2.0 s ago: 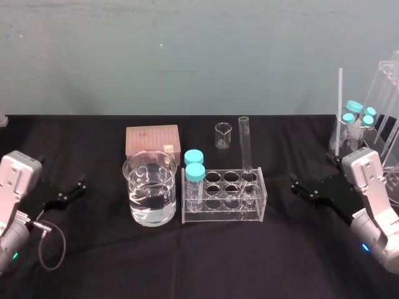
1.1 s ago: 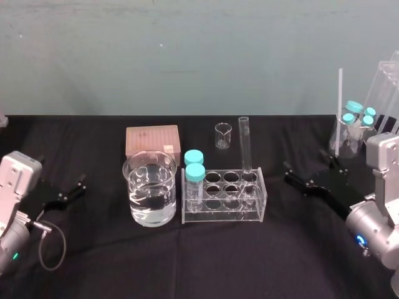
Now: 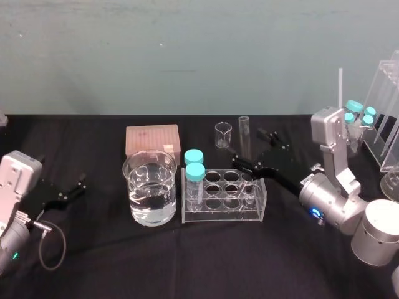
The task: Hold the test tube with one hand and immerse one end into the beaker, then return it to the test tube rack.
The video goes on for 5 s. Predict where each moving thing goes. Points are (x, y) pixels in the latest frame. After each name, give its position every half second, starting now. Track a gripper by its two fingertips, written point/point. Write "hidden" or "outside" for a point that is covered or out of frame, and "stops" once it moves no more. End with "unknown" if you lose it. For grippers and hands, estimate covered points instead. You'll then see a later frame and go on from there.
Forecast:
glass test tube: (247, 161) (247, 161) (247, 161) (247, 161) (246, 160) (246, 160) (248, 152) (257, 131) (263, 105) (272, 96) (272, 97)
robot's right gripper: (227, 149)/(256, 132) (221, 145)/(249, 129) (223, 147)/(252, 132) (225, 146)/(250, 132) (231, 142)/(244, 136) (234, 141)/(241, 137) (235, 131)/(242, 128) (246, 113)/(253, 109) (254, 81)/(262, 77) (263, 75)/(271, 70) (263, 76)/(271, 72)

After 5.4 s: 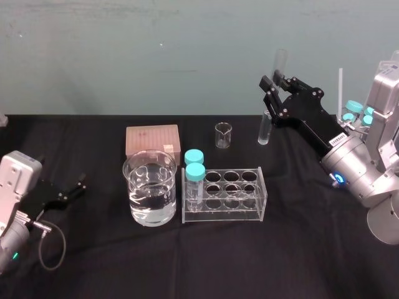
glass test tube: (272, 97) (272, 98) (271, 100) (267, 100) (256, 98) (245, 96) (186, 91) (148, 105) (147, 126) (148, 137) (149, 141)
robot's right gripper: (262, 77)/(270, 73) (261, 77)/(269, 73) (261, 78)/(269, 74) (261, 81)/(269, 77) (260, 84)/(268, 80) (233, 77)/(240, 71) (171, 73)/(177, 67) (132, 89)/(138, 83) (131, 109)/(136, 103) (132, 121)/(137, 114) (133, 124)/(138, 118)

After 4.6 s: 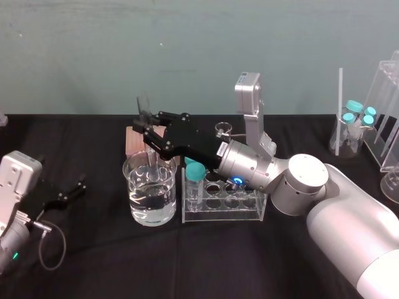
glass test tube: (148, 139) (149, 142) (150, 145) stops
robot's right gripper: (133, 121)/(138, 115) (132, 125)/(137, 119) (133, 130)/(138, 124) stops

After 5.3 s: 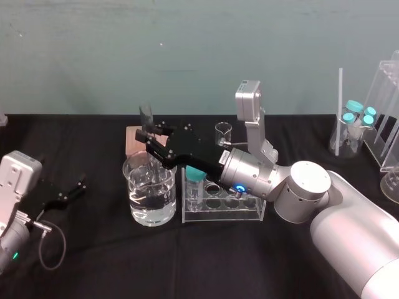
glass test tube: (152, 146) (152, 146) (152, 146) (152, 147) (155, 134) (160, 112) (165, 90) (220, 89) (262, 104) (263, 126) (258, 130)
robot's right gripper: (135, 131)/(140, 125) (137, 131)/(142, 125) (136, 131)/(141, 125) (135, 132)/(140, 126) (135, 131)/(140, 126) (135, 122)/(140, 116) (143, 77)/(149, 70) (212, 54)/(219, 47) (256, 89)/(264, 84) (253, 109)/(260, 105) (247, 115)/(254, 111)

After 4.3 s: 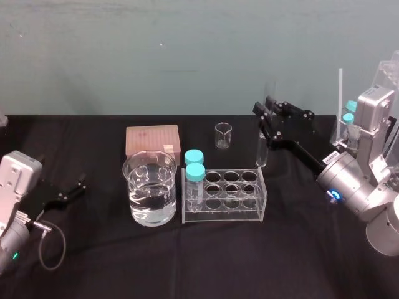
glass test tube: (266, 124) (260, 128) (255, 132) (250, 135) (249, 139) (249, 144) (248, 149) (248, 151) (251, 151) (251, 153) (251, 156)
robot's right gripper: (255, 103)/(263, 98) (249, 115)/(256, 111) (244, 115)/(251, 112) (238, 115)/(245, 111) (239, 120)/(245, 116) (239, 125)/(245, 122) (237, 129)/(244, 126) (237, 132)/(244, 128) (240, 132)/(247, 128) (240, 133)/(247, 129) (241, 136)/(247, 133)

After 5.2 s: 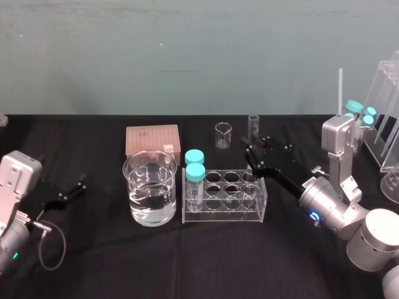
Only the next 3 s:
glass test tube: (251, 158) (251, 160) (250, 162) (253, 165) (258, 167) stops
robot's right gripper: (241, 138)/(248, 134) (241, 139)/(248, 135) (239, 139)/(250, 134) (232, 143)/(255, 130) (241, 130)/(272, 114) (290, 122)/(327, 111) (309, 152)/(345, 145)

